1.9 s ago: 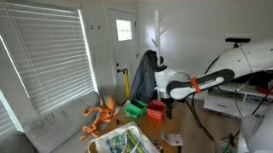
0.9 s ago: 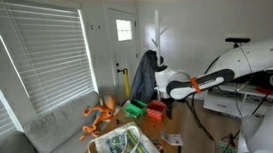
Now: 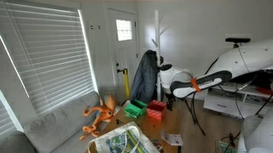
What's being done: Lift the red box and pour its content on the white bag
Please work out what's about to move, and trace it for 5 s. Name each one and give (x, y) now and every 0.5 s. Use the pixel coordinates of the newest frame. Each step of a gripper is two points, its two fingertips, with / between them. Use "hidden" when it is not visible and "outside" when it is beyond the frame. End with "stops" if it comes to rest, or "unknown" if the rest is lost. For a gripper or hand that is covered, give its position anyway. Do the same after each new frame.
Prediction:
red patterned box: (156, 110) (156, 110) (156, 110) (156, 110) (156, 110) (156, 110) (156, 110) (156, 103) (153, 99) (147, 99) (141, 105)
small white rectangular item: hidden hidden hidden hidden hidden hidden hidden (157, 100) (153, 100) (147, 100) (142, 106)
small black item: hidden hidden hidden hidden hidden hidden hidden (156, 104) (153, 104) (147, 105) (143, 111)
gripper: (174, 100)/(171, 109) (174, 101)/(171, 109) (166, 98)/(161, 105) (163, 98)/(160, 104) (166, 99)/(162, 105) (162, 104)/(160, 107) (163, 105)/(162, 105) (162, 99)/(162, 99) (154, 88)/(154, 88) (151, 89)/(151, 90) (147, 89)/(148, 90)

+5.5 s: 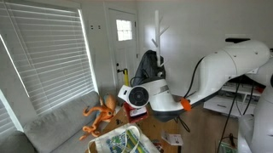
red patterned box: (135, 111) (132, 115) (133, 117) (135, 110) (129, 109) (126, 111) (131, 104) (140, 101) (152, 105) (164, 110) (170, 106)
small white rectangular item: (138, 112) (135, 118) hidden hidden hidden hidden hidden (135, 141) stops
small black item: (139, 116) hidden hidden hidden hidden hidden (128, 151) stops
gripper: (134, 98)/(134, 99) (133, 101)/(133, 101) (133, 104)/(133, 105) (126, 104)/(127, 104) (118, 105)/(118, 105) (114, 109)/(115, 109) (119, 102)/(120, 102) (135, 88)/(135, 89) (161, 96)/(161, 96) (161, 97)/(162, 97) (173, 93)/(173, 94)

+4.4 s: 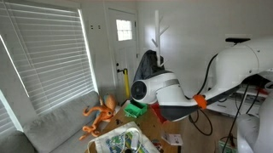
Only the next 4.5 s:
red patterned box: (163, 111) (169, 107) (173, 104) (166, 106) (158, 107) (154, 108) (155, 109) (161, 108) (163, 107) (164, 108)
gripper: (161, 97)/(161, 97) (171, 94)/(171, 94) (175, 94)/(175, 94) (170, 95)/(170, 95) (165, 101)/(164, 101) (157, 101)/(156, 101) (160, 104)/(160, 105) (167, 102)/(167, 102) (169, 102)/(168, 103) (167, 85)/(164, 89)

